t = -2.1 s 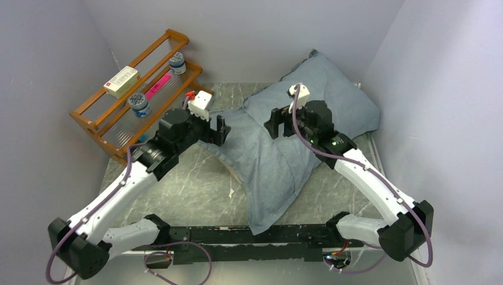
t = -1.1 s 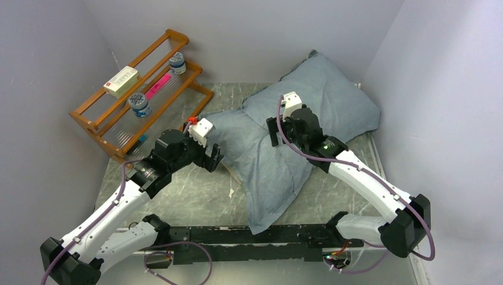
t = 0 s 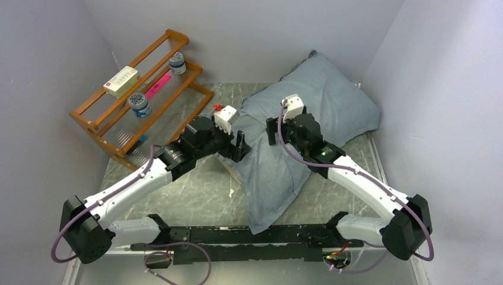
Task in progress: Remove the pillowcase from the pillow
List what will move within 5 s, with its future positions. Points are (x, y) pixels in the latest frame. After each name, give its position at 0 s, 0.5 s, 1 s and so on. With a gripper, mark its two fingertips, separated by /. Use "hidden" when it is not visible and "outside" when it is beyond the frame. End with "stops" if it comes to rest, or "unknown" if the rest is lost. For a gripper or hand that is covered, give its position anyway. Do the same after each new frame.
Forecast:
robot's left gripper: (235, 137)/(251, 148) (243, 133)/(260, 143) (255, 119)/(275, 129) (248, 122)/(268, 131) (236, 136)/(253, 142) (226, 149)/(240, 154) (229, 138)/(248, 146) (247, 124)/(269, 129) (258, 123)/(281, 126) (258, 125)/(279, 127) (247, 133)/(260, 134)
robot's right gripper: (267, 128)/(289, 121) (283, 125)/(306, 124) (282, 126)/(305, 125) (281, 127)/(304, 125) (282, 128)/(305, 127) (287, 127)/(306, 127) (295, 124)/(295, 124) (293, 126)/(293, 126) stops

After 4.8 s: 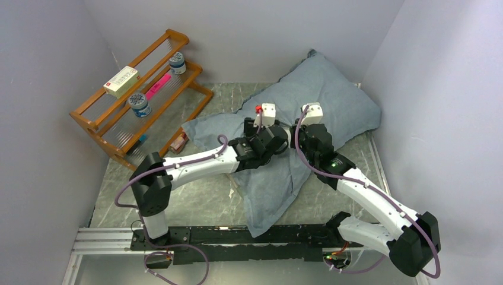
robot's left gripper: (251, 130)/(268, 132) (236, 141)/(244, 141) (231, 151)/(232, 151) (236, 154)/(236, 154) (234, 154)/(234, 154) (223, 160)/(223, 160) (227, 162)/(234, 163) (245, 146)/(259, 160) (268, 153)/(273, 175) (259, 153)/(263, 176) (261, 157)/(262, 178)
robot's right gripper: (292, 128)/(292, 128) (291, 128)/(291, 128) (286, 130)/(286, 130) (267, 137)/(278, 131) (245, 148)/(262, 135) (258, 135)/(277, 127) (256, 136)/(274, 127) (256, 139)/(274, 129) (261, 139)/(280, 131) stops

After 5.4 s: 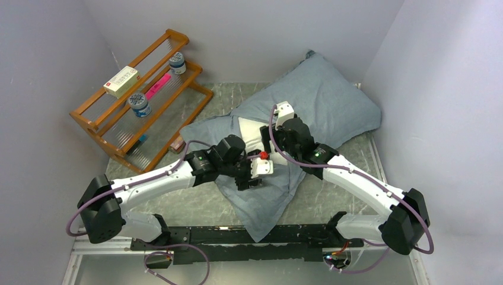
robot's left gripper: (260, 169)/(260, 186) (258, 183)/(258, 187) (260, 189)/(260, 191) (260, 191)/(260, 192) (259, 192)/(259, 193) (260, 195)/(260, 196) (260, 196)/(260, 196) (260, 196)/(260, 197) (259, 192)/(259, 193) (258, 184)/(260, 190) (265, 177)/(271, 195)
robot's right gripper: (263, 139)/(282, 131) (262, 146)/(281, 137) (259, 165)/(277, 155) (267, 178)/(286, 171) (266, 184)/(285, 177) (261, 182)/(281, 174) (258, 181)/(278, 174) (260, 174)/(265, 172) (256, 165)/(257, 165) (253, 155)/(254, 155) (248, 148)/(248, 147)

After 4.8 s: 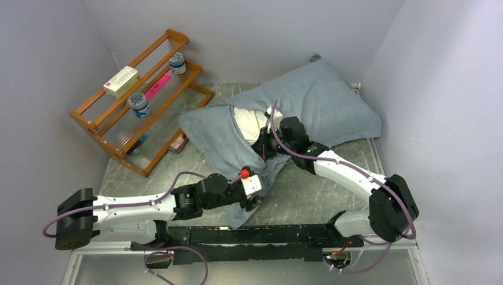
robot's left gripper: (264, 179)/(269, 196) (262, 160)/(272, 178) (241, 164)/(259, 166) (242, 162)/(260, 159) (250, 163)/(250, 163) (242, 175)/(243, 175) (244, 176)/(244, 176) (246, 178)/(246, 178) stops
robot's right gripper: (249, 150)/(249, 150) (248, 149)/(248, 148) (248, 149)/(248, 149) (247, 149)/(248, 149) (248, 149)/(248, 149) (253, 152)/(253, 152) (260, 150)/(260, 150) (259, 154)/(259, 154) (255, 161)/(263, 157) (254, 172)/(267, 166) (258, 179)/(272, 175)

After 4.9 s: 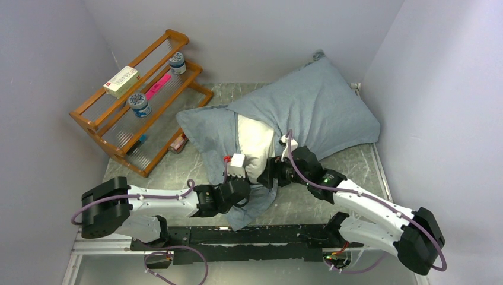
robot's left gripper: (248, 181)/(248, 181) (248, 182)/(248, 182) (248, 181)/(248, 181) (247, 176)/(247, 176) (246, 173)/(246, 173) (249, 172)/(249, 172) (247, 172)/(247, 172) (244, 171)/(244, 171) (247, 168)/(247, 168) (238, 171)/(250, 172) (230, 156)/(249, 158)
robot's right gripper: (258, 179)/(273, 174) (253, 179)/(267, 175) (252, 174)/(253, 174) (244, 165)/(245, 165) (249, 152)/(250, 151) (255, 143)/(255, 143) (257, 134)/(258, 134) (260, 130)/(261, 130) (268, 137)/(268, 137) (278, 154)/(278, 154) (278, 158)/(278, 157)

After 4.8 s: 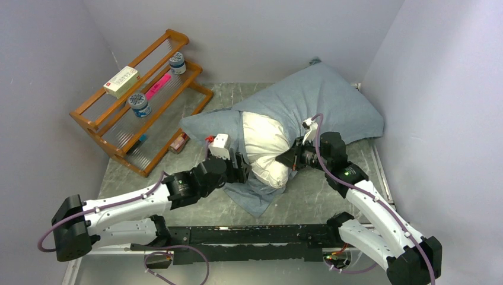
robot's left gripper: (232, 163)/(251, 166) (232, 153)/(250, 155) (233, 148)/(233, 148) (236, 153)/(236, 153) (234, 158)/(234, 158) (235, 159)/(235, 159) (236, 160)/(236, 160) (236, 161)/(236, 161) (235, 160)/(235, 160) (231, 157)/(231, 157) (229, 160)/(231, 160)
robot's right gripper: (278, 157)/(278, 157) (279, 158)/(280, 158) (287, 157)/(287, 157) (287, 159)/(288, 159) (269, 154)/(280, 146) (239, 176)/(249, 153) (240, 174)/(248, 151) (247, 169)/(254, 153) (257, 160)/(258, 160) (266, 158)/(266, 158) (271, 164)/(271, 163)

